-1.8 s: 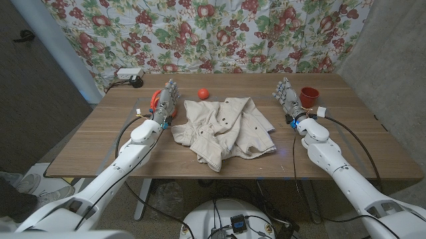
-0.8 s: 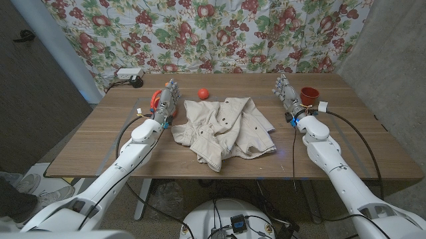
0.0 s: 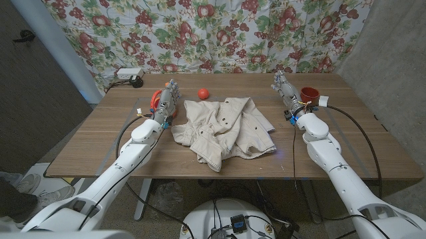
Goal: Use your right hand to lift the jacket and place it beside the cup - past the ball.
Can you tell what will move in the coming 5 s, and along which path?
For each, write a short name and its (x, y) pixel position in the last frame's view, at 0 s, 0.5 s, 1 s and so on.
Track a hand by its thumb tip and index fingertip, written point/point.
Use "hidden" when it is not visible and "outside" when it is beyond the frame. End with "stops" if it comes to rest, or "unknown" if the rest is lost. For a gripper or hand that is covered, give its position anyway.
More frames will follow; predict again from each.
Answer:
right hand: (272, 86)/(279, 71) (271, 83)/(277, 69) (270, 80)/(274, 68) (269, 77)/(272, 66) (268, 72)/(269, 64) (266, 66)/(267, 61) (262, 62)/(265, 58) (257, 61)/(261, 56) (252, 60)/(256, 54) (245, 62)/(248, 53) (238, 66)/(241, 55)

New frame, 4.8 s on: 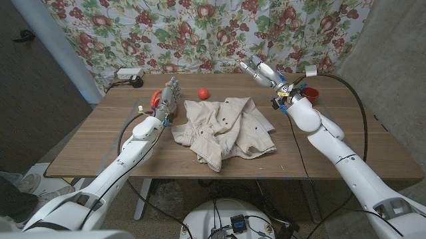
right hand: (241, 64)/(244, 53) (233, 70)/(237, 57) (226, 76)/(231, 62) (220, 82)/(224, 66) (216, 86)/(218, 70) (213, 91)/(212, 74) (210, 96)/(208, 78) (209, 100)/(206, 82) (208, 106)/(206, 87) (208, 110)/(206, 91) (209, 114)/(206, 94)

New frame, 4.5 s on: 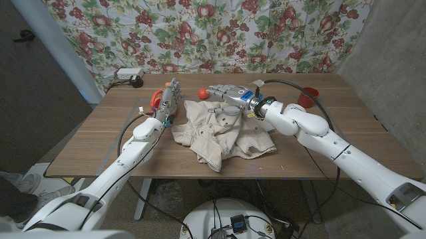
right hand: (208, 110)/(206, 91) (209, 114)/(206, 94) (209, 117)/(206, 97) (209, 120)/(206, 100) (210, 123)/(206, 103) (210, 125)/(206, 105) (211, 127)/(206, 107) (212, 129)/(207, 110) (213, 131)/(207, 112) (213, 133)/(207, 114) (214, 135)/(207, 116)

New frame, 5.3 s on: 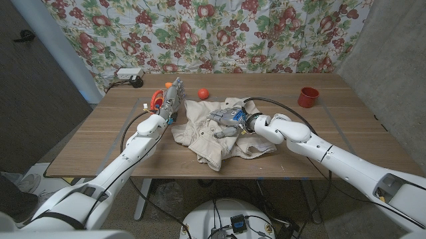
beige jacket: (224, 130) (224, 130) (225, 130) (227, 130) (228, 130) (229, 131) (231, 131) stops
right hand: (214, 135)/(207, 117) (215, 137)/(206, 119) (216, 135)/(208, 120) (217, 132)/(211, 122) (218, 130)/(214, 123) (220, 129)/(215, 124) (222, 128)/(217, 124) (222, 125)/(218, 122) (222, 120)/(217, 117) (221, 116)/(216, 113) (220, 112)/(215, 108)

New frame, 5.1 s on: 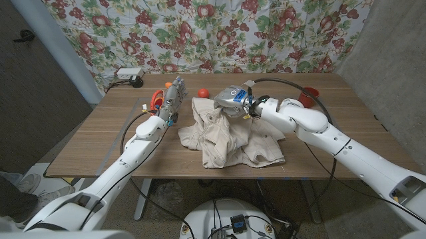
beige jacket: (232, 134) (232, 132) (231, 129) (231, 123) (233, 115) (235, 106) (240, 99) (245, 92) (251, 85) (256, 78) (261, 73)
right hand: (220, 112)/(215, 108) (220, 104)/(214, 101) (222, 96)/(216, 92) (224, 86)/(218, 82) (229, 76)/(222, 72) (233, 66)/(227, 62) (240, 57)/(233, 52) (247, 48)/(239, 43) (253, 40)/(245, 35) (259, 32)/(251, 26) (265, 24)/(257, 18)

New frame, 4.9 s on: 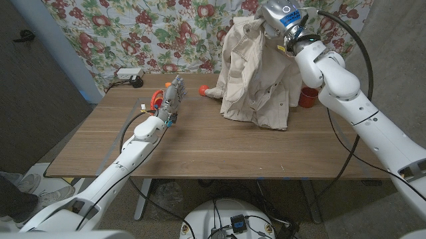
beige jacket: (260, 74) (265, 69) (270, 65) (274, 61) (278, 58) (281, 57) (286, 56) (292, 54) (300, 54) (305, 54) (309, 55)
right hand: (264, 26)/(256, 20) (269, 19)/(262, 12) (275, 11)/(268, 4) (282, 4)/(274, 0) outside outside outside outside outside outside outside

